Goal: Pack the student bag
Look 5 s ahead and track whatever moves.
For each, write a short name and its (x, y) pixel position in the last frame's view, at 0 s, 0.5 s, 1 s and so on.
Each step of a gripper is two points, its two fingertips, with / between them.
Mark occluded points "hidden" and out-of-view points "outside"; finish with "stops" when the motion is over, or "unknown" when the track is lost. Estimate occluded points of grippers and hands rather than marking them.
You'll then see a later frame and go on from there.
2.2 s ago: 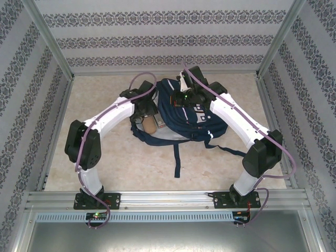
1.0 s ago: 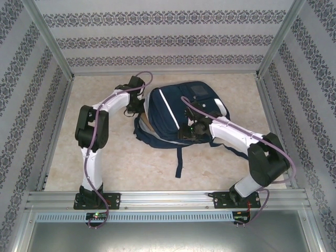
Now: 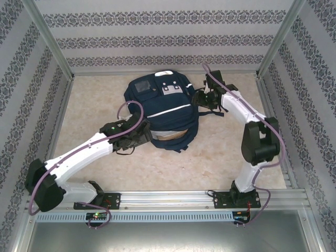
navy blue backpack: (164, 109) (166, 106) (170, 101) (174, 98) (176, 97) (175, 99) (173, 102) (173, 102) (172, 103) (163, 106) (154, 108)
tan glasses case: (171, 134) (175, 131) (182, 125) hidden hidden hidden hidden hidden hidden hidden hidden
robot's left gripper: (131, 142)/(147, 136) (119, 122)/(132, 115) (125, 119)/(137, 112) (137, 122)/(146, 115) (148, 115)/(149, 114) (149, 115)/(149, 114) (151, 122)/(151, 122) (150, 122)/(150, 121) (149, 121)/(149, 121) (135, 122)/(135, 122) (120, 122)/(121, 122)
robot's right gripper: (195, 102)/(203, 104) (159, 132)/(166, 131) (182, 122)/(189, 123) (196, 111)/(204, 112) (167, 127)/(177, 124) (164, 133)/(172, 130) (163, 136)/(171, 134) (159, 130)/(166, 129) (164, 129)/(164, 129) (172, 135)/(172, 135) (177, 138)/(177, 138)

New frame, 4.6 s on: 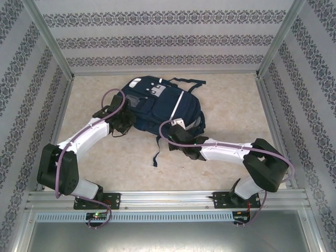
navy blue backpack: (161, 107) (152, 108) (149, 108) (149, 108) (149, 109) (149, 109) (143, 111) (138, 113) (132, 115) stops
robot's left gripper: (132, 122)/(132, 122) (119, 121)/(119, 121) (120, 129)/(124, 123) (153, 144)/(158, 137) (159, 141)/(164, 133) (160, 137)/(161, 137) (130, 139)/(130, 139) (101, 132)/(101, 132) (106, 139)/(110, 131) (133, 147)/(139, 136) (139, 142)/(139, 142)
robot's right gripper: (174, 137)/(174, 137) (176, 139)/(176, 139) (170, 141)/(170, 141) (170, 141)/(170, 141) (171, 142)/(171, 142) (171, 142)/(171, 142) (175, 136)/(175, 136) (158, 141)/(158, 141) (152, 141)/(152, 141) stops

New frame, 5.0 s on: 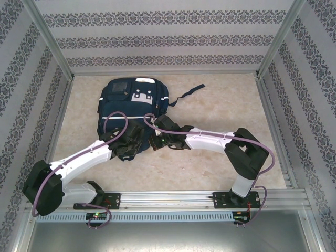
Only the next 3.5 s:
navy blue backpack: (132, 115) (139, 118) (147, 119) (151, 119) stops
robot's left gripper: (138, 142)/(139, 142) (123, 142)/(123, 141) (115, 141)/(115, 141) (116, 132)/(131, 117) (81, 121)/(100, 111) (91, 123)/(109, 120) (97, 122)/(115, 121) (98, 120)/(116, 119)
robot's right gripper: (152, 141)/(152, 141) (160, 129)/(160, 129) (183, 115)/(183, 115) (184, 105)/(199, 106) (217, 102)/(237, 105) (221, 115)/(240, 116) (219, 118)/(237, 119) (218, 115)/(236, 116)

